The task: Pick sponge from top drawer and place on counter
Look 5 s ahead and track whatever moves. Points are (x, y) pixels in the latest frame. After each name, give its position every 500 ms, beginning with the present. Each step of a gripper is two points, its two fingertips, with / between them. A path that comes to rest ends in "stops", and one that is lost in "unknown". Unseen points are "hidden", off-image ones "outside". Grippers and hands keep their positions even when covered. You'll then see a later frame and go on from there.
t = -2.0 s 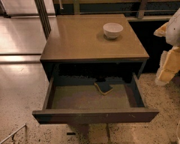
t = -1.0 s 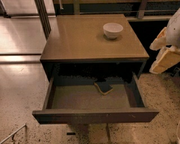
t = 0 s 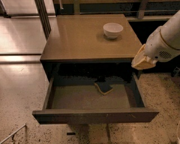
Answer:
robot gripper: (132, 67)/(133, 63) (122, 76)/(123, 72) (114, 85)/(115, 82) (113, 85)/(114, 82) (111, 87)/(112, 83) (106, 90)/(108, 81) (101, 94)/(105, 79) (98, 94)/(103, 79) (98, 95)/(104, 79) (98, 96)/(105, 80) (98, 97)/(106, 82)

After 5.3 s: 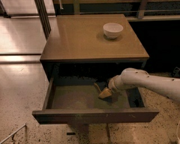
green and yellow sponge: (103, 88) (101, 86) (98, 83) (97, 79) (99, 73) (102, 64) (103, 57) (101, 54) (99, 50) (97, 46) (96, 46)
robot gripper: (99, 97)/(107, 84) (99, 94)/(104, 84) (98, 89)/(101, 79) (99, 86)/(100, 75) (102, 80)/(102, 68) (107, 71)/(104, 59) (108, 65)/(105, 52) (106, 62)/(104, 49) (103, 58)/(102, 45) (100, 54)/(100, 42) (99, 54)/(100, 42)

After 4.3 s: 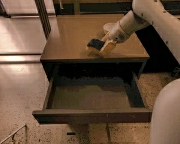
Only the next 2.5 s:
robot gripper: (100, 54)/(100, 42) (99, 54)/(100, 42) (99, 54)/(100, 42) (99, 54)/(100, 42) (100, 57)/(102, 40) (101, 59)/(104, 37)

